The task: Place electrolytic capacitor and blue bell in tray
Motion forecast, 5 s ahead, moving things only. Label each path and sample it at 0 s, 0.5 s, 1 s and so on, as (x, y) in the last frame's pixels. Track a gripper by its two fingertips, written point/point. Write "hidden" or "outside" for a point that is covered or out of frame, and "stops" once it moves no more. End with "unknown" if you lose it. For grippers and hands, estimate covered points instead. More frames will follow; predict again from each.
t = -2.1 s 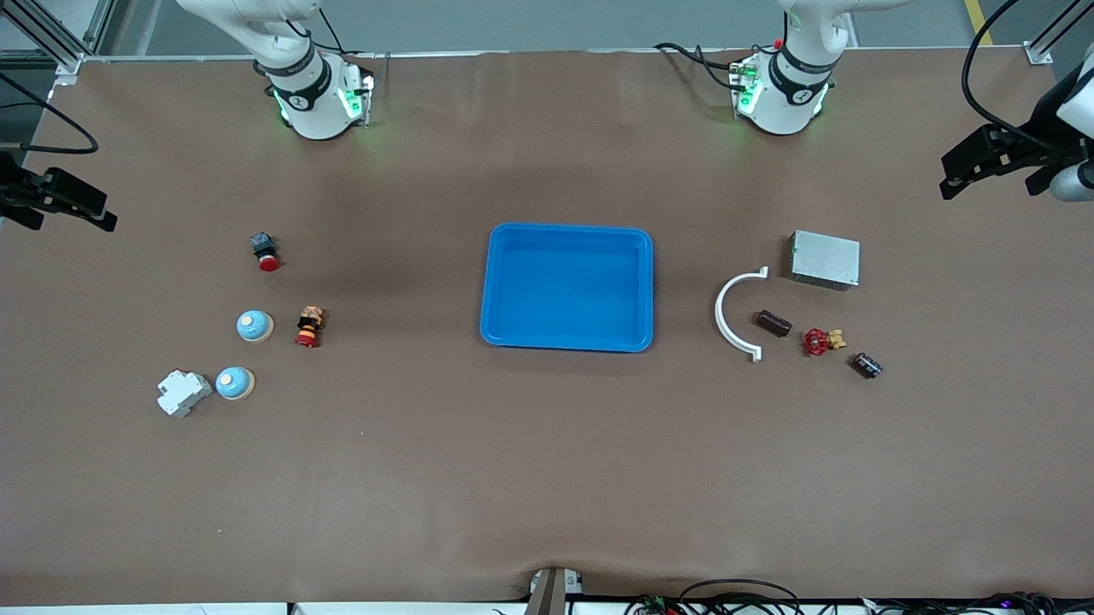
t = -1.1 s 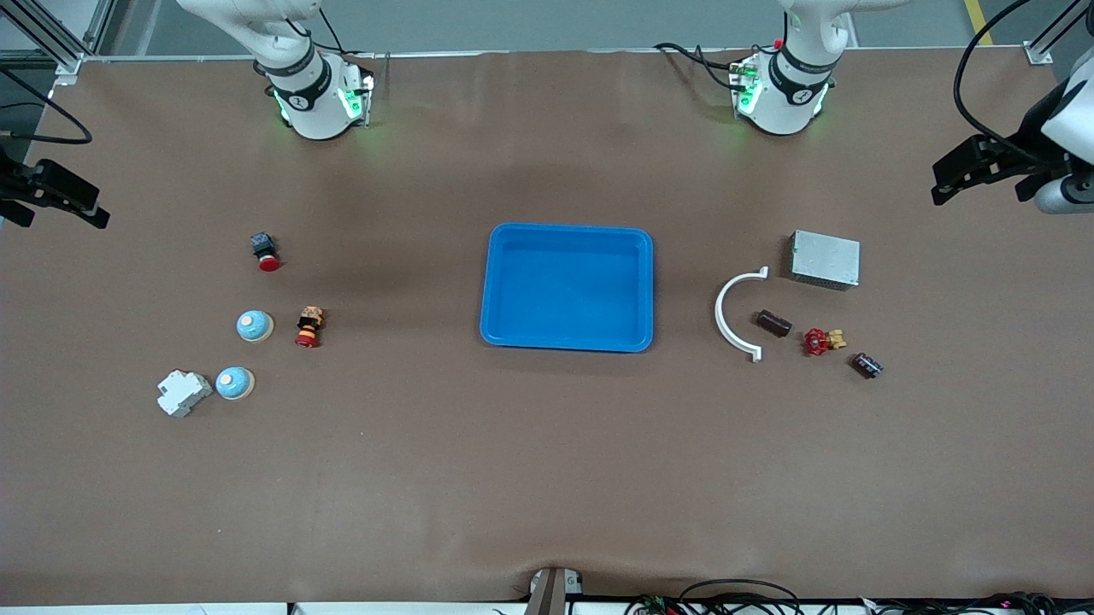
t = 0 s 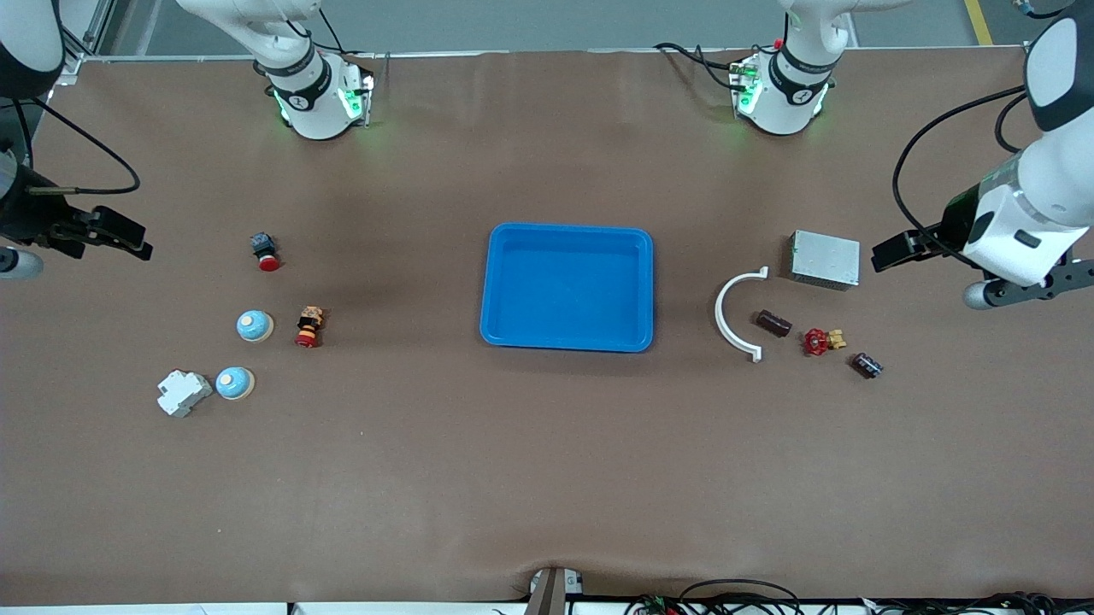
blue bell: (255, 325) (255, 325) (255, 325) (255, 325) (255, 325) (255, 325) (255, 325) (258, 320) (261, 315) (317, 298) (408, 266)
robot's left gripper: (877, 266)/(938, 252) (842, 284)/(896, 264) (798, 292)/(844, 264) (790, 302)/(830, 272) (778, 315)/(813, 282) (769, 327)/(799, 293) (760, 336)/(786, 301) (762, 335)/(788, 300) (762, 333)/(786, 300) (770, 327)/(779, 314) (775, 330)/(784, 317)
robot's right gripper: (87, 253)/(148, 255) (149, 275)/(201, 279) (204, 267)/(248, 272) (229, 296)/(270, 301) (232, 307)/(273, 312) (228, 316)/(269, 321) (233, 319)/(272, 324) (240, 324)/(267, 329) (245, 310)/(273, 316) (304, 288)/(331, 301) (401, 254)/(425, 271)

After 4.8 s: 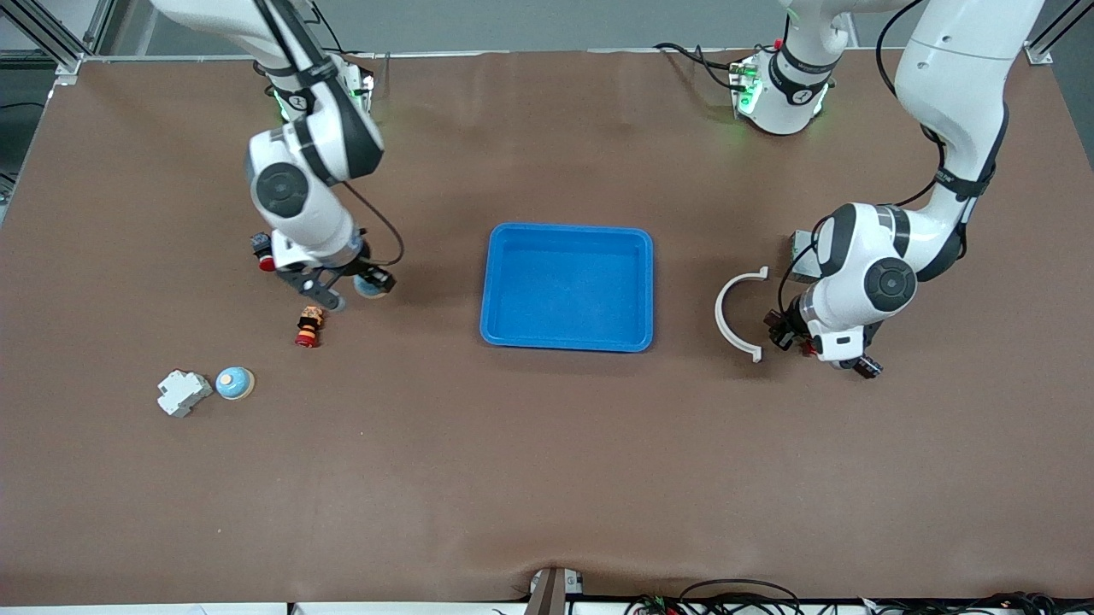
blue bell: (371, 282) (453, 248) (484, 237) (513, 244) (533, 251) (537, 255) stops
black electrolytic capacitor: (779, 330) (774, 321) (714, 309) (682, 304) (655, 296) (637, 285) (622, 277) (617, 276) (610, 273) stops
robot's left gripper: (774, 332)/(783, 319) (767, 325)/(778, 311) (713, 313)/(722, 299) (673, 303)/(681, 289) (651, 295)/(659, 280) (637, 286)/(645, 271) (625, 275)/(632, 261) (619, 276)/(626, 262) (609, 271)/(616, 257) (609, 272)/(617, 257) (601, 289)/(619, 254)
robot's right gripper: (360, 271)/(385, 286) (443, 237)/(465, 255) (475, 226)/(495, 245) (505, 239)/(523, 259) (527, 237)/(544, 258) (531, 243)/(547, 263) (525, 244)/(548, 274) (526, 247)/(549, 277) (513, 240)/(541, 270) (454, 256)/(491, 283) (344, 296)/(391, 314)

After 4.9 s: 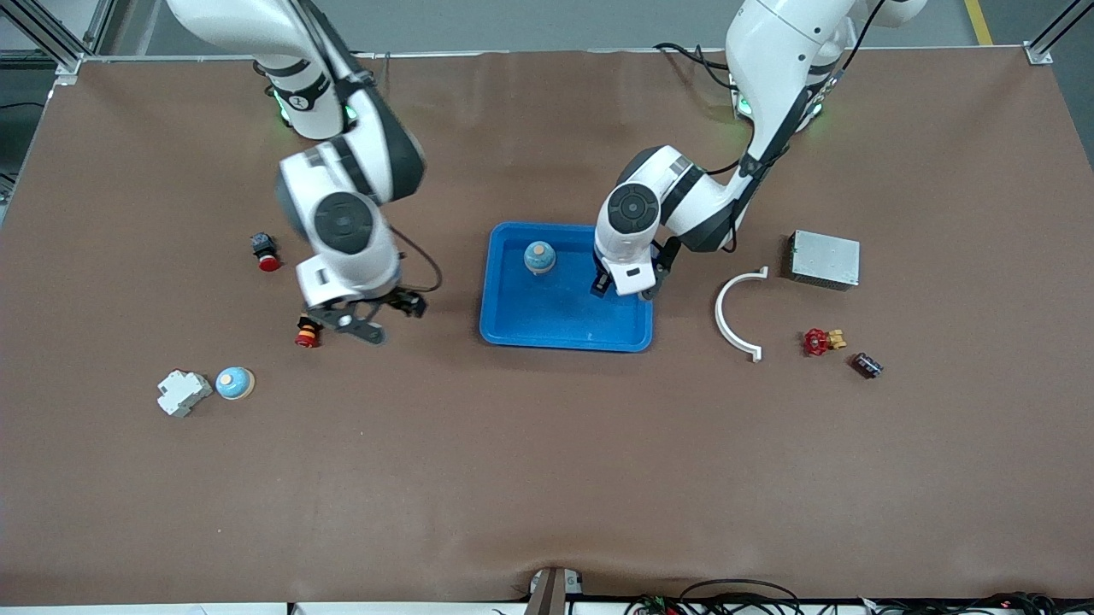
blue bell: (234, 383) (234, 383) (234, 383) (234, 383) (234, 383) (234, 383) (234, 383) (234, 383) (240, 384) (244, 386) (281, 374)
black electrolytic capacitor: (867, 366) (867, 366) (867, 366) hidden (867, 366) (867, 366) (867, 366) (870, 366) (858, 372) (852, 371) (828, 363)
robot's left gripper: (602, 285)/(618, 254) (625, 307)/(644, 265) (725, 349)/(752, 307) (818, 361)/(851, 323) (850, 368)/(883, 334) (871, 380)/(900, 346) (866, 378)/(893, 346) (868, 368)/(878, 356) (854, 373)/(864, 362) (848, 375)/(860, 364) (829, 369)/(842, 357)
robot's right gripper: (364, 290)/(409, 310) (254, 323)/(305, 334) (188, 354)/(240, 359) (183, 371)/(232, 376) (195, 377)/(240, 383) (204, 378)/(246, 384) (210, 381)/(252, 387) (213, 382)/(254, 388) (218, 383)/(252, 388) (225, 385)/(252, 389) (256, 377)/(284, 383)

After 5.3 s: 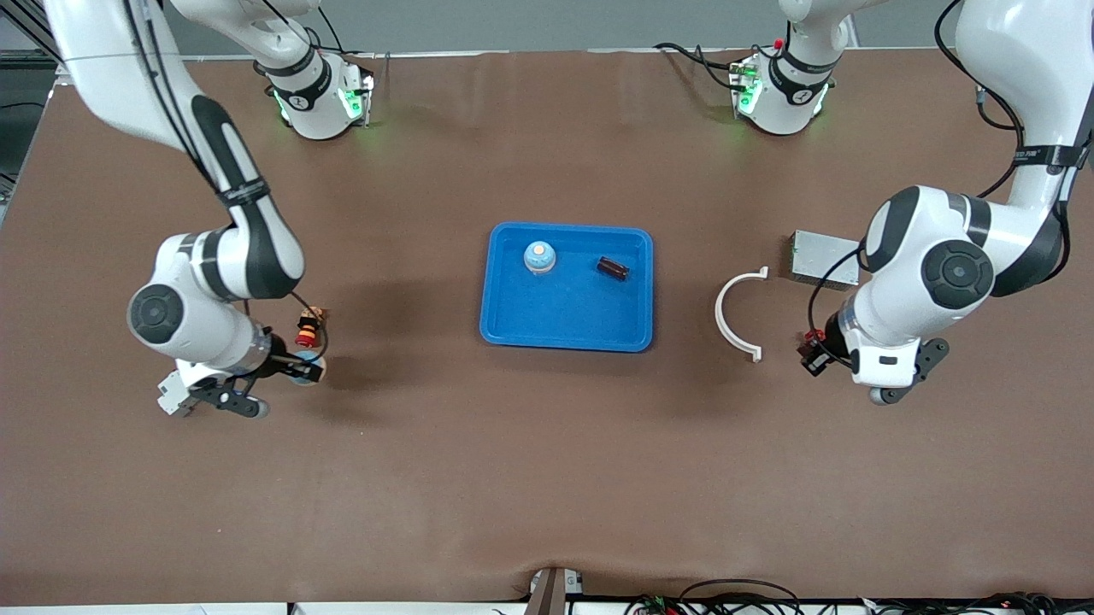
blue bell: (304, 367) (390, 345) (457, 318) (498, 297) (521, 297) (530, 302) stops
black electrolytic capacitor: (814, 359) (776, 349) (755, 343) (752, 343) (712, 335) (668, 326) (656, 326) (632, 318) (619, 314) stops
robot's left gripper: (808, 363)/(821, 350) (773, 353)/(785, 340) (752, 348)/(764, 334) (748, 347)/(759, 333) (711, 337)/(721, 323) (668, 327)/(676, 312) (654, 327)/(662, 312) (630, 318)/(637, 303) (617, 313)/(623, 298) stops
robot's right gripper: (290, 365)/(317, 375) (376, 338)/(402, 352) (442, 308)/(466, 324) (484, 285)/(507, 303) (511, 285)/(531, 304) (518, 291)/(538, 310) (522, 295)/(541, 314) (523, 295)/(542, 315) (515, 291)/(544, 321) (518, 294)/(547, 323) (494, 295)/(527, 323)

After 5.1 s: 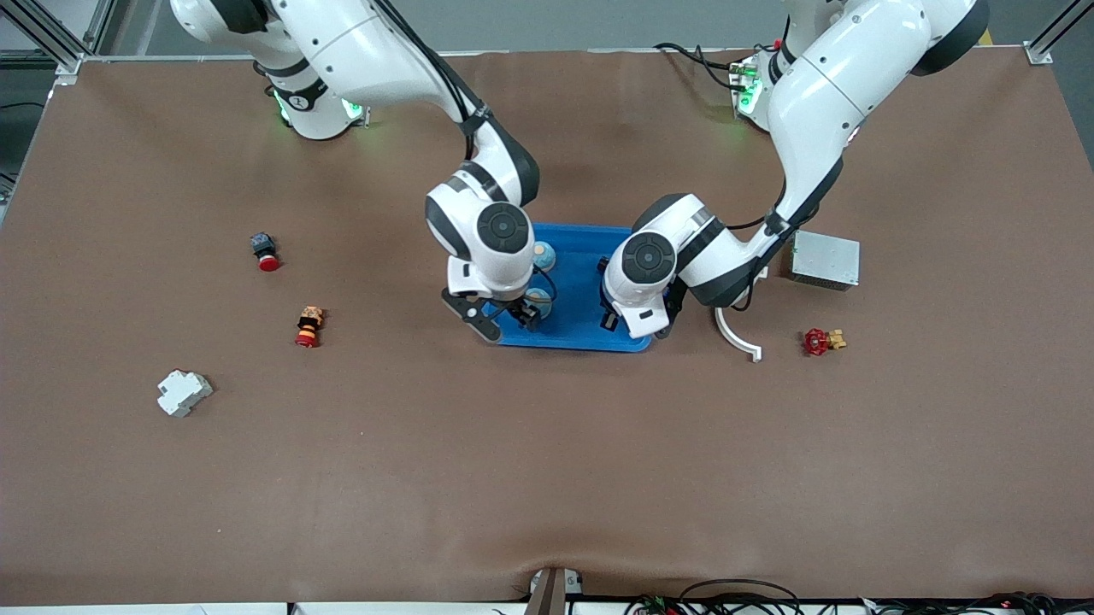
robot's left gripper: (611, 311)/(617, 296) (607, 323)/(622, 286) (608, 340)/(623, 298) (625, 359)/(641, 316) (696, 372)/(725, 328) (781, 355)/(828, 320) (840, 333)/(901, 310) (907, 276)/(979, 261) (912, 223)/(987, 211) stops
robot's right gripper: (486, 295)/(520, 323) (411, 309)/(453, 331) (332, 314)/(381, 331) (270, 312)/(323, 324) (185, 296)/(244, 303) (108, 280)/(170, 287) (86, 262)/(149, 270) (56, 253)/(122, 260) (68, 239)/(132, 243) (75, 229)/(141, 232) (56, 225)/(124, 228)

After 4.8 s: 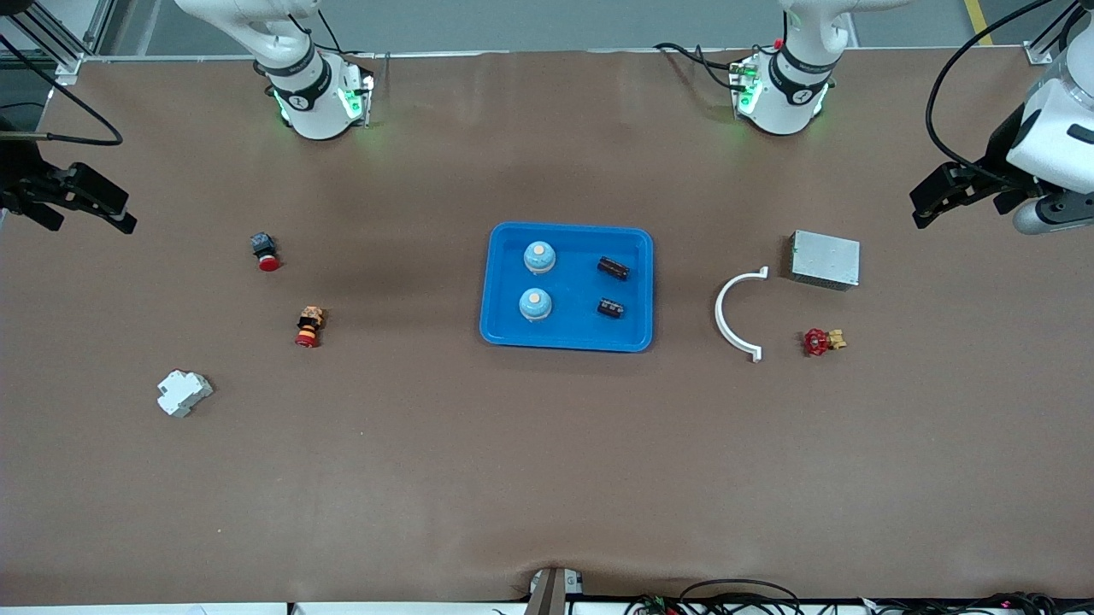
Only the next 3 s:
robot's left gripper: (919, 223)/(993, 210) (924, 221)/(999, 211) (924, 218)/(1000, 209) (911, 201)/(985, 194) (918, 194)/(990, 187) stops
robot's right gripper: (64, 226)/(131, 228) (42, 225)/(112, 228) (40, 234)/(110, 237) (36, 237)/(108, 241) (51, 247)/(123, 251) (60, 243)/(129, 246) (65, 241)/(130, 244)

